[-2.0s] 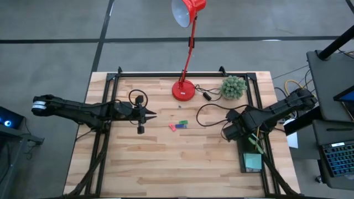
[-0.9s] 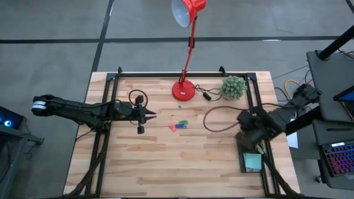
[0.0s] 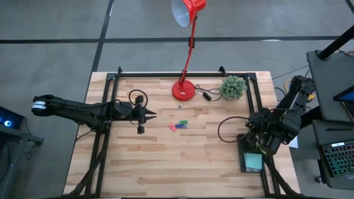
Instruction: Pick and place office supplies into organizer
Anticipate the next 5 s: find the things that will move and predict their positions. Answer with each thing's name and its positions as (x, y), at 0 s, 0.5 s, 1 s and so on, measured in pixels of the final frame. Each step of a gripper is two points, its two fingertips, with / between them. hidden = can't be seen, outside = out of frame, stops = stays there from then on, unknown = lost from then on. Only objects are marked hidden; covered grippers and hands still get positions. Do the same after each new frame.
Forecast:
robot's left gripper: (157, 113)/(157, 115) (157, 113)/(157, 115) (157, 113)/(157, 115) (157, 114)/(157, 115) (157, 114)/(157, 115) (157, 114)/(157, 115) (157, 113)/(157, 115) (157, 113)/(157, 115) (158, 112)/(158, 114) (168, 113)/(168, 115) (175, 117)/(174, 124)
robot's right gripper: (246, 125)/(246, 125) (245, 126)/(245, 126) (243, 124)/(243, 124) (244, 124)/(245, 124) (244, 127)/(247, 124) (239, 124)/(241, 119) (228, 148)/(228, 143) (212, 140)/(212, 137) (218, 122)/(218, 120) (222, 117)/(223, 115) (222, 115)/(222, 113)

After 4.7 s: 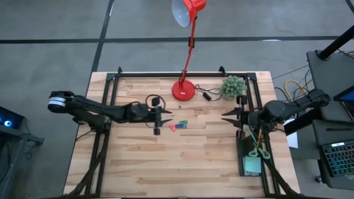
pink eraser: (172, 127) (172, 127) hidden hidden hidden (172, 127) (173, 128) (177, 129) (191, 132) (204, 131) (210, 133)
robot's left gripper: (173, 113)/(173, 118) (172, 122)/(170, 129) (177, 125)/(174, 131) (178, 124)/(173, 130) (176, 128)/(172, 132) (174, 130)/(173, 132) (174, 130)/(174, 131) (177, 130)/(177, 130) (192, 132)/(192, 133) (206, 131)/(205, 132) (210, 127)/(210, 128)

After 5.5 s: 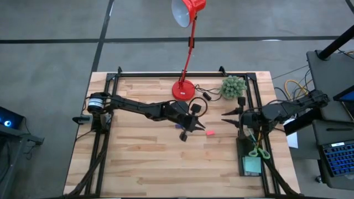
pink eraser: (210, 133) (210, 133) (210, 133) (210, 133) hidden hidden hidden hidden hidden (229, 137) (238, 138)
robot's left gripper: (207, 128)/(206, 129) (187, 120)/(187, 121) (174, 113)/(174, 114) (169, 112)/(169, 113) stops
robot's right gripper: (221, 119)/(221, 116) (213, 128)/(213, 119) (212, 134)/(210, 127) (210, 136)/(208, 129) (209, 136)/(207, 129) (210, 133)/(209, 129) (210, 132)/(210, 131) (214, 132)/(213, 131) (216, 133)/(215, 132) (227, 138)/(227, 137) (238, 141)/(238, 140)

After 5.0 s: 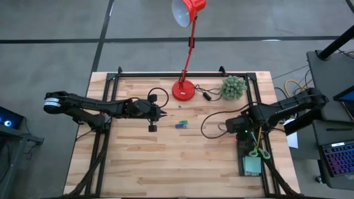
pink eraser: (238, 138) (241, 139) hidden hidden hidden hidden (244, 142) stops
robot's right gripper: (238, 141)/(238, 140) (241, 141)/(242, 140) (242, 142)/(243, 141) (243, 142)/(243, 141) (242, 143)/(244, 139) (234, 139)/(236, 135) (235, 137)/(237, 133) (242, 140)/(243, 139) (242, 141)/(243, 141) (242, 142)/(242, 141) (231, 135)/(232, 134)

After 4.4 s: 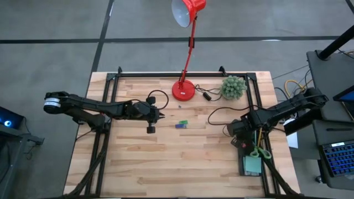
robot's right gripper: (242, 142)/(242, 141) (234, 137)/(234, 136) (209, 131)/(209, 129) (197, 127)/(196, 120) (186, 130)/(186, 124) (185, 130)/(184, 124) (186, 128)/(185, 123) (187, 126)/(187, 124) (187, 127)/(187, 125) (193, 131)/(193, 130) (209, 139)/(209, 138)

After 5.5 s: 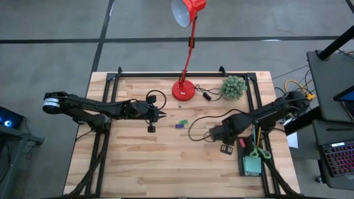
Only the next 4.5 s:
robot's right gripper: (227, 142)/(227, 141) (242, 141)/(242, 140) (244, 142)/(245, 141) (243, 143)/(245, 140) (218, 141)/(219, 138) (194, 130)/(194, 123) (188, 124)/(186, 119) (185, 124)/(183, 119) (185, 122)/(184, 119) (186, 121)/(186, 120)

